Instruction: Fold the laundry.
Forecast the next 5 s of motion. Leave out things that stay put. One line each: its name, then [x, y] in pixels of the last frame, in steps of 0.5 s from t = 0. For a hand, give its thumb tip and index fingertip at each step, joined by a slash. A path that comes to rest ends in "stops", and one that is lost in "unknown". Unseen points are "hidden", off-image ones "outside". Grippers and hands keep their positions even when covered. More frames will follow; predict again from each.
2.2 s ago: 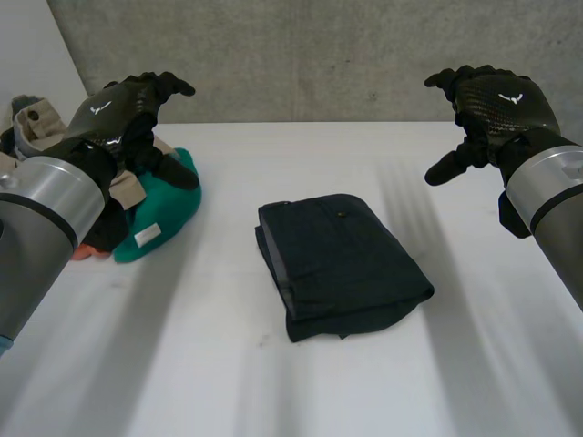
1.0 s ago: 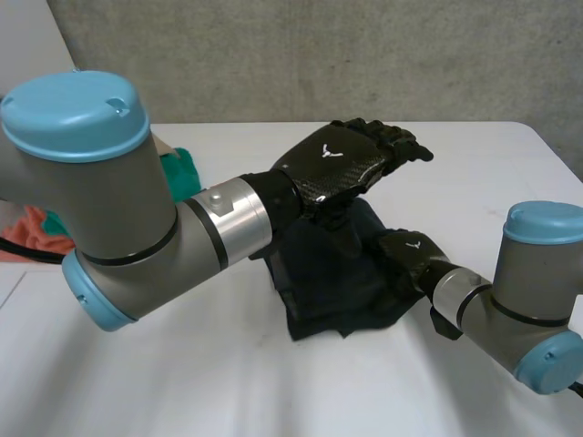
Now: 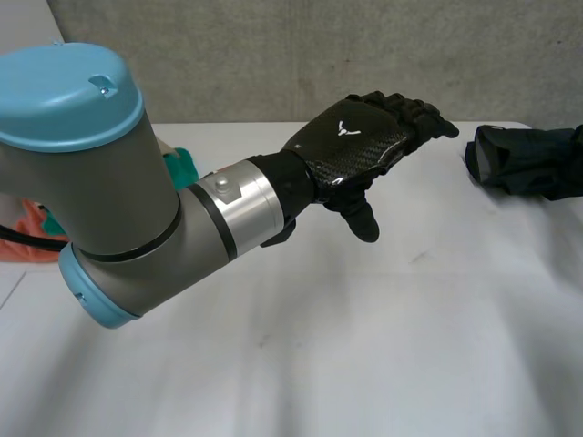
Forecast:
dark folded shorts: [535, 163] [533, 170] [532, 177] stops
khaki shorts: [80, 157] [80, 157] [80, 157] [84, 157] [155, 86] [321, 235] [314, 235] [312, 228] [314, 226] [299, 237] [283, 248]
left robot hand: [372, 238]/[455, 134] [282, 187]/[331, 87] [193, 137]/[206, 41] [77, 169]/[82, 122] [169, 93]/[189, 50] [291, 222]/[322, 133] [165, 212]/[172, 130] [163, 229]/[174, 148] [264, 284]/[265, 197] [248, 238]/[257, 151] [233, 192]/[249, 106]
right robot hand: [576, 185]/[572, 150] [511, 210]/[484, 156] [446, 235]/[395, 161] [433, 303]/[378, 229] [446, 285]/[399, 208] [462, 246]/[431, 163] [346, 280]/[285, 206] [273, 271]/[241, 229] [330, 177]/[301, 132] [362, 193]/[335, 134] [395, 210]/[370, 136]

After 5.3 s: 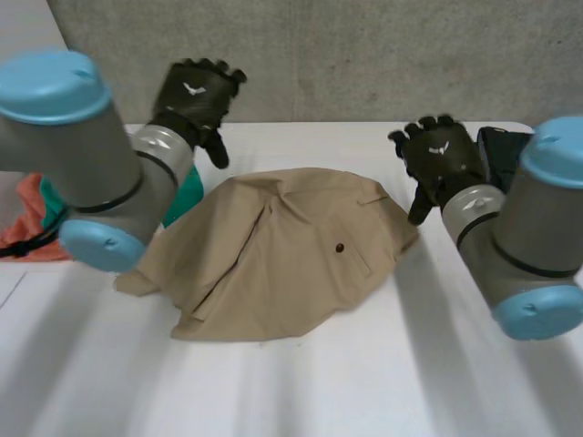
khaki shorts: [273, 255] [269, 256] [269, 256] [263, 167] [265, 129] [277, 169] [290, 208] [294, 223] [287, 202] [306, 147] [310, 129]
left robot hand: [223, 165]/[244, 78] [208, 353]/[236, 286] [221, 326]/[246, 278] outside outside outside outside [174, 270]/[196, 221] [137, 157]/[157, 109] [189, 75]/[204, 52] [199, 120]/[216, 80]
right robot hand: [414, 220]/[391, 137] [428, 300]/[370, 238] [399, 278]/[363, 239] [468, 105]/[441, 90] [497, 42]/[472, 33] [464, 142]/[434, 116] [431, 243]/[396, 200] [430, 264]/[396, 215] [479, 166]/[454, 130] [446, 108]/[430, 76] [439, 125]/[422, 92]

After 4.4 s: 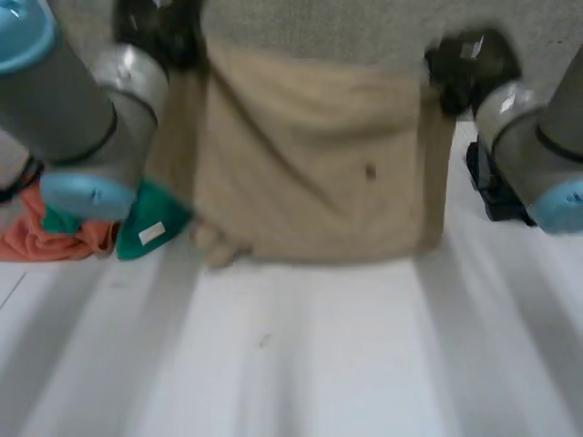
khaki shorts: [305, 157] [308, 109] [319, 208] [323, 271] [326, 250] [326, 250] [396, 271] [396, 271] [397, 272] [376, 275] [347, 285]
left robot hand: [187, 69]/[202, 50] [196, 98]/[210, 59] [214, 207]/[243, 161] [237, 235]/[268, 191] [260, 185]/[285, 120] [255, 223]/[287, 133] [242, 219]/[273, 125] [220, 217]/[240, 118] [224, 220]/[245, 121] [223, 219]/[244, 117] [228, 175]/[245, 62]
right robot hand: [448, 109]/[432, 77] [435, 104]/[421, 71] [454, 212]/[427, 178] [460, 266]/[426, 227] [431, 196]/[412, 137] [447, 297]/[427, 250] [547, 260]/[521, 218] [328, 341]/[261, 291] [459, 295]/[419, 254] [481, 244]/[448, 203] [368, 276]/[307, 200]

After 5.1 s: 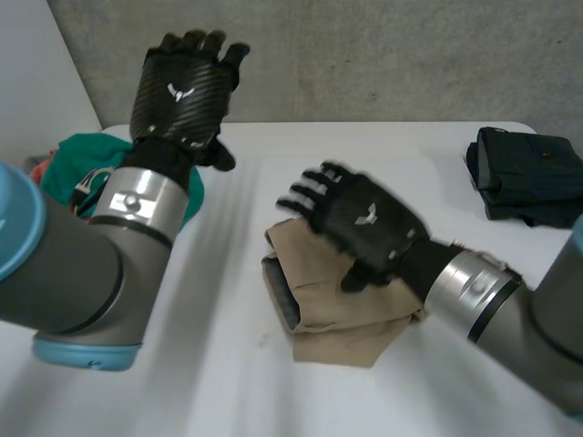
khaki shorts: [343, 287] [344, 287] [344, 287] [343, 279] [335, 238] [450, 143] [528, 107] [527, 134] [527, 161] [527, 167] [527, 167]
green towel: [125, 192] [125, 192] [125, 192] [125, 192] [125, 192] hidden hidden hidden [125, 192] [141, 153] [161, 105]
left robot hand: [230, 165]/[246, 48] [328, 286]/[341, 201] [320, 284]/[340, 195] [370, 209]/[443, 98] [367, 213]/[443, 103] [365, 190]/[439, 71] [315, 161]/[375, 41] [234, 139]/[272, 29] [154, 116]/[169, 17] [139, 74]/[155, 10] [141, 25]/[162, 5]
right robot hand: [347, 287]/[280, 203] [394, 288]/[354, 218] [404, 299]/[360, 229] [403, 331]/[349, 259] [388, 257]/[352, 217] [493, 152]/[479, 114] [546, 118]/[536, 63] [511, 145]/[492, 75] [477, 172]/[448, 86] [468, 206]/[434, 120] [465, 242]/[428, 159]

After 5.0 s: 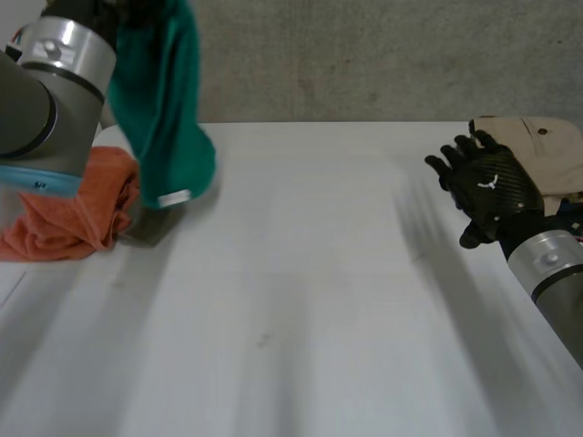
green towel: [161, 105] [319, 269] [317, 269] [312, 257] [318, 224] [315, 123] [311, 120] [332, 224] [345, 264] stops
left robot hand: [141, 25]/[162, 5] [271, 221]/[282, 168] [254, 314]/[271, 237] [263, 314]/[283, 256] [165, 219]/[184, 172] outside [161, 175]/[177, 141] [154, 274]/[182, 231] [169, 298]/[201, 258] [195, 269]/[220, 221] [217, 266]/[234, 198]
right robot hand: [465, 242]/[428, 159] [464, 250]/[436, 163] [431, 361]/[383, 280] [424, 333]/[385, 277] [518, 202]/[494, 162] outside [468, 177]/[449, 137] [529, 243]/[497, 204] [526, 250]/[497, 215] [495, 231]/[472, 197] [494, 240]/[467, 205]

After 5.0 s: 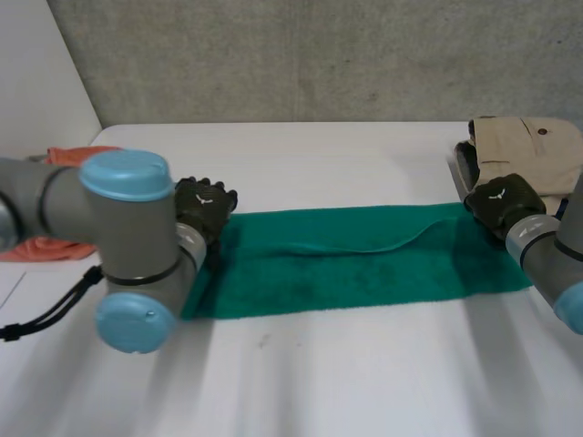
green towel: [346, 260] [347, 256] [348, 253] [347, 260] [346, 268] [347, 272] [348, 272] [344, 218] [329, 95] [324, 91] [326, 166]
left robot hand: [217, 266]/[234, 198] [182, 239]/[196, 186] [153, 214]/[165, 174] [145, 203]/[162, 157] [206, 266]/[222, 203] [234, 309]/[251, 244] [209, 306]/[231, 253] [193, 287]/[209, 246] outside outside outside
right robot hand: [494, 240]/[467, 205] [519, 221]/[488, 183] [538, 204]/[504, 165] [532, 200]/[499, 164] [518, 219]/[484, 183] [512, 239]/[477, 202] [516, 249]/[481, 210] [527, 244]/[490, 204] outside outside outside

